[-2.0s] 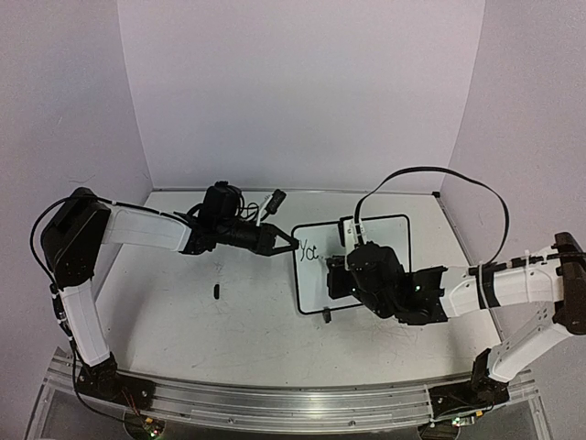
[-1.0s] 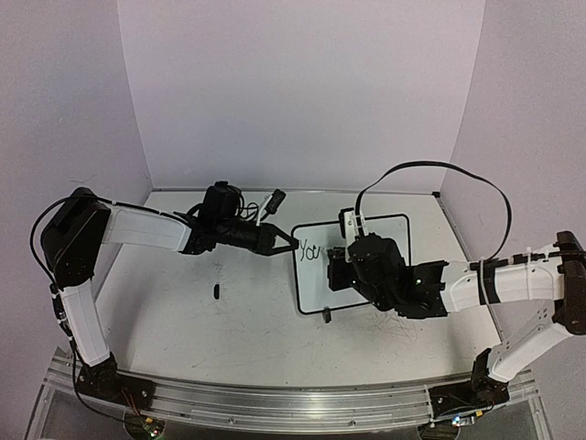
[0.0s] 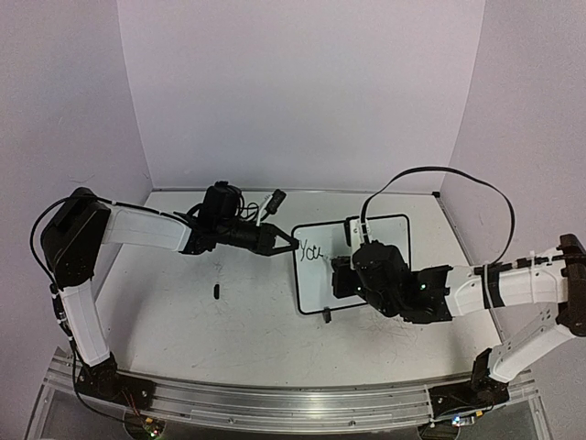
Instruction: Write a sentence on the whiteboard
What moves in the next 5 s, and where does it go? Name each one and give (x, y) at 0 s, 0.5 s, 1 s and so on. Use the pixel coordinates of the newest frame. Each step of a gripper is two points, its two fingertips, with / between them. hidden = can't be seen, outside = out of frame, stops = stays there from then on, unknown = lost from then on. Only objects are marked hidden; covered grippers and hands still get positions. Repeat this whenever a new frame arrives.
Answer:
whiteboard marker: (339, 261) (341, 254) (339, 254) (337, 255) (340, 251) (348, 243) (348, 247) (346, 251) (346, 251) (342, 253) (340, 254)
robot's right gripper: (335, 262)/(337, 261) (337, 253)/(340, 253) (333, 249)/(336, 249) (335, 251)/(337, 250) (343, 235)/(346, 235) (346, 242)/(349, 242) (344, 248)/(346, 247) (341, 252)/(343, 252) (342, 252)/(345, 251) (338, 255)/(341, 254) (334, 249)/(337, 248)

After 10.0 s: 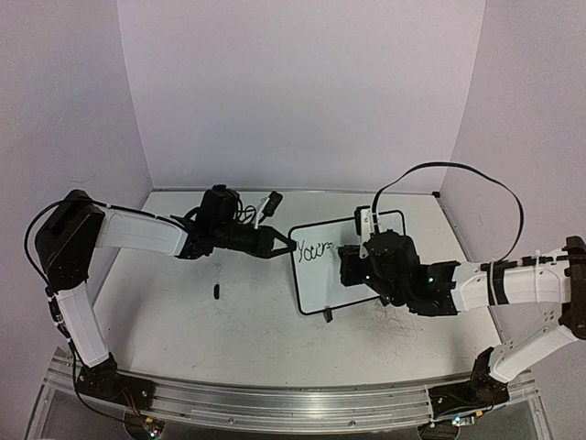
whiteboard marker: (345, 251) (344, 253) (343, 256) (345, 260) (349, 259) (353, 256) (358, 253) (361, 254) (359, 251) (356, 245) (353, 247)
robot's right gripper: (341, 250)/(344, 250) (340, 252)/(343, 251) (340, 256)/(343, 256) (341, 260)/(344, 259) (349, 258)/(352, 258) (359, 241)/(362, 240) (354, 249)/(357, 248) (359, 252)/(362, 251) (354, 251)/(357, 250) (352, 243)/(355, 242) (350, 245)/(352, 244)

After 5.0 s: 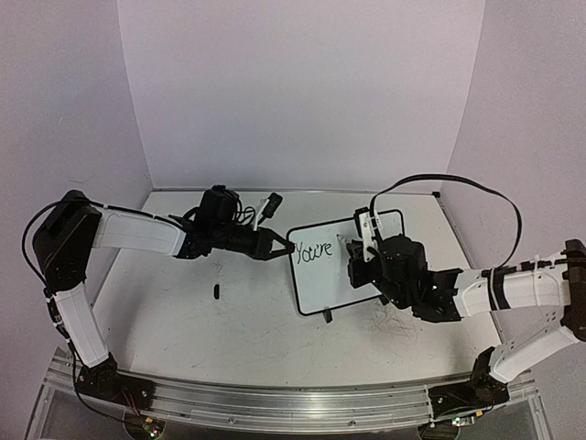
whiteboard marker: (353, 247) (356, 247) (354, 253) (354, 252) (353, 250) (353, 251) (353, 253) (352, 256) (353, 260) (356, 257) (357, 252)
robot's right gripper: (350, 245)/(352, 244) (352, 247)/(355, 246) (350, 253)/(353, 252) (351, 251)/(354, 250) (350, 249)/(353, 248) (350, 250)/(352, 249) (349, 253)/(352, 252) (349, 257)/(352, 256) (349, 260)/(351, 259) (354, 250)/(357, 250) (354, 251)/(357, 250)

